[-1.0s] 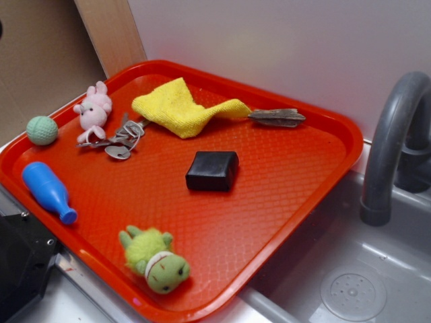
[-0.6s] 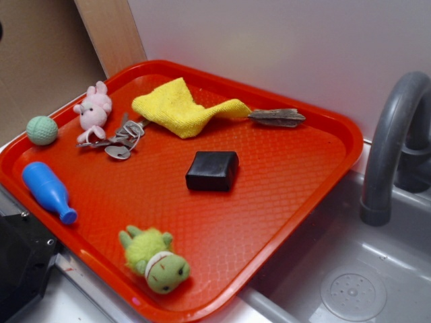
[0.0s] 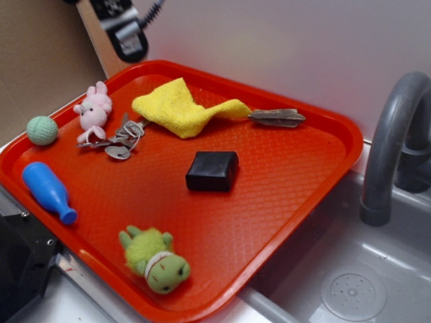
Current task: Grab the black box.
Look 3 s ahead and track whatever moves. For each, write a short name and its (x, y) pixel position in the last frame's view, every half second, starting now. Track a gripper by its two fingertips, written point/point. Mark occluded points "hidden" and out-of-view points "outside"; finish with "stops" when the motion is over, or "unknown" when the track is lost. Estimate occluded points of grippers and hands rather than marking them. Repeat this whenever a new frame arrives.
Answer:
black box: (212, 171) (212, 171) (212, 171) (212, 171) (214, 170) (220, 168) (226, 166)
robot's right gripper: (126, 34)/(138, 55) (147, 44)/(152, 69) (156, 54)/(156, 82) (191, 118)/(180, 156) (195, 131)/(183, 170) (225, 164)/(216, 207) (225, 152)/(218, 190)

